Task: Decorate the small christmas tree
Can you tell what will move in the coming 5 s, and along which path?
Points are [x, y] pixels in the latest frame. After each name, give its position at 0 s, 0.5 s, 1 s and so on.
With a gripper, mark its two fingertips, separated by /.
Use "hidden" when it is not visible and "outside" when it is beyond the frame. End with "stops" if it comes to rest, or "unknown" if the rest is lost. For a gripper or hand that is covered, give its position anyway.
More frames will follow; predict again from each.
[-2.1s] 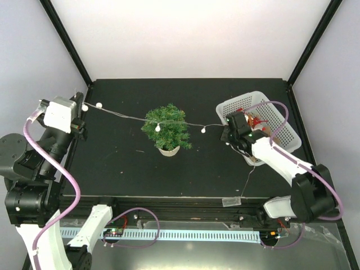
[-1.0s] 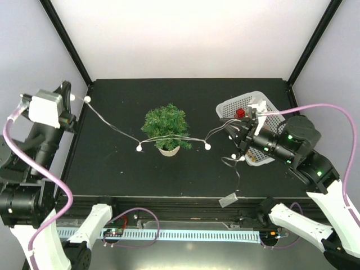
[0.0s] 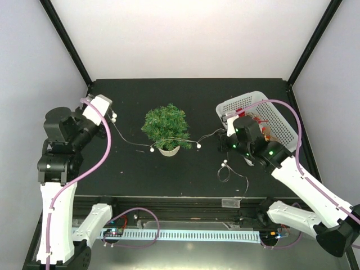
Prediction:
string of white ball lights: [198, 142] [196, 136] [196, 135] [192, 138] [191, 138] [191, 139] [191, 139] [194, 139] [194, 153] stops
robot's left gripper: [108, 105]/[108, 105] [109, 99]/[109, 99] [102, 88]/[102, 88] [106, 76]/[106, 76] [121, 76]/[121, 76] [147, 84]/[147, 84] [165, 85]/[165, 85] [168, 90]/[168, 90] [173, 85]/[173, 85] [179, 88]/[179, 88] [180, 94]/[180, 94]
robot's right gripper: [216, 134]/[216, 134] [218, 127]/[218, 127] [219, 121]/[219, 121] [213, 128]/[213, 128] [211, 126]/[211, 126] [209, 127]/[209, 127] [211, 127]/[211, 127] [208, 126]/[223, 126] [196, 104]/[210, 102] [177, 98]/[187, 93] [175, 98]/[180, 96]

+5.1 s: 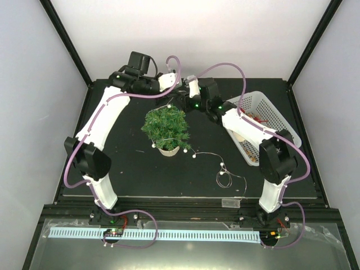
string of white ball lights: [194, 153] [194, 153] [195, 153] [196, 153] [198, 153] [200, 153] stops
robot's left gripper: [180, 94]/[180, 94] [179, 94]/[179, 94] [179, 91]/[179, 94] [178, 87]/[182, 102] [167, 76]/[176, 94] [151, 60]/[165, 76] [141, 63]/[157, 78] [137, 66]/[154, 81] [135, 69]/[153, 83] [130, 72]/[148, 87] [145, 87]/[159, 109]
robot's right gripper: [176, 98]/[179, 97] [184, 96]/[186, 95] [193, 106]/[195, 106] [198, 114]/[200, 113] [197, 129]/[199, 128] [194, 147]/[196, 146] [186, 155]/[188, 154] [173, 156]/[177, 154] [170, 160]/[180, 154] [190, 156]/[201, 149] [217, 161]/[228, 160]

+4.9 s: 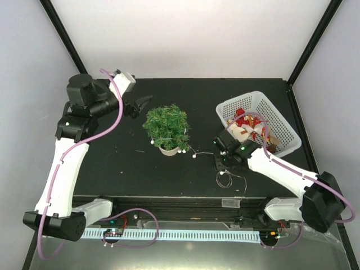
string of white ball lights: [202, 153] [202, 153] [202, 153] [202, 153] [205, 153] [210, 152] [210, 152] [210, 152] [210, 152] [214, 150] [212, 146]
white basket of ornaments: [259, 127] [259, 127] [258, 127] [259, 125] [262, 124] [269, 121] stops
robot's left gripper: [135, 78]/[151, 98] [157, 107]/[165, 132] [160, 111]/[166, 136] [160, 112]/[166, 137] [161, 113]/[167, 139] [160, 114]/[166, 140] [160, 115]/[166, 141] [160, 115]/[166, 141] [161, 116]/[166, 142] [163, 118]/[168, 144] [182, 132]/[182, 159]
robot's right gripper: [215, 164]/[226, 162] [219, 157]/[227, 158] [216, 155]/[222, 155] [216, 156]/[222, 157] [221, 162]/[227, 162] [234, 153]/[240, 155] [231, 154]/[238, 156] [231, 162]/[235, 163] [233, 162]/[233, 162] [232, 144]/[232, 144] [224, 131]/[224, 131]

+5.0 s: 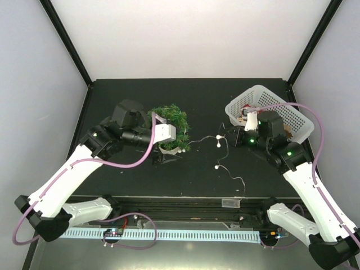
string of white ball lights: [213, 146] [208, 143] [205, 142] [204, 142] [204, 142] [201, 143] [185, 144] [170, 157] [165, 151] [159, 145] [157, 139]
robot's left gripper: [180, 132]/[181, 158] [195, 137]/[194, 160] [211, 137]/[211, 155] [220, 142]/[219, 150] [221, 147]/[221, 147] [213, 152]/[213, 152] [187, 147]/[187, 147] [155, 146]/[155, 146] [145, 128]/[145, 128] [139, 116]/[139, 116] [136, 106]/[136, 106]
robot's right gripper: [225, 131]/[225, 131] [213, 121]/[213, 121] [209, 113]/[209, 113] [209, 111]/[209, 111] [209, 111]/[209, 111] [212, 112]/[212, 112] [207, 118]/[207, 118] [208, 113]/[208, 113] [197, 117]/[199, 116] [171, 131]/[177, 126] [156, 131]/[162, 125]

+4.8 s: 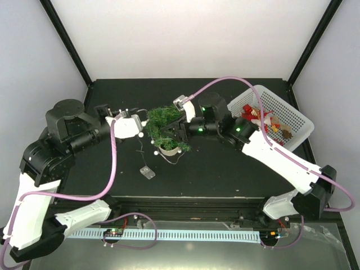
string of white ball lights: [157, 142] [158, 135] [158, 127] [160, 123] [165, 126] [169, 130] [172, 129] [171, 125] [169, 121] [168, 119] [163, 116]
robot's left gripper: [138, 110]/[138, 110] [135, 105]/[135, 105] [127, 95]/[127, 95] [130, 95]/[130, 95] [139, 99]/[139, 99] [146, 112]/[146, 112] [150, 112]/[150, 112] [148, 109]/[148, 109] [148, 105]/[148, 105] [138, 101]/[138, 101] [130, 98]/[130, 98]
robot's right gripper: [162, 131]/[168, 126] [153, 130]/[153, 129] [161, 115]/[161, 115] [179, 100]/[179, 100] [192, 106]/[192, 106] [195, 116]/[195, 116] [199, 102]/[199, 102] [192, 90]/[192, 90] [192, 79]/[192, 79] [188, 81]/[188, 81] [183, 76]/[183, 76]

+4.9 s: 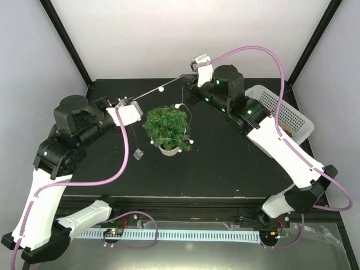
string of white ball lights: [164, 117] [161, 113] [156, 110] [154, 110] [154, 113] [154, 116] [152, 119] [148, 124] [150, 125] [151, 127] [154, 135]
robot's left gripper: [131, 99]/[131, 99] [121, 93]/[121, 93] [111, 86]/[111, 86] [107, 85]/[107, 85] [108, 98]/[108, 98] [109, 117]/[109, 117] [112, 122]/[112, 122] [112, 117]/[112, 117] [108, 111]/[108, 111] [115, 131]/[115, 131] [124, 146]/[124, 146]
robot's right gripper: [183, 76]/[183, 76] [179, 77]/[179, 77] [169, 75]/[169, 75] [161, 71]/[161, 71] [157, 77]/[157, 77] [164, 78]/[169, 75] [161, 79]/[171, 74] [157, 87]/[167, 80] [170, 83]/[181, 77] [180, 83]/[192, 78] [172, 104]/[183, 98]

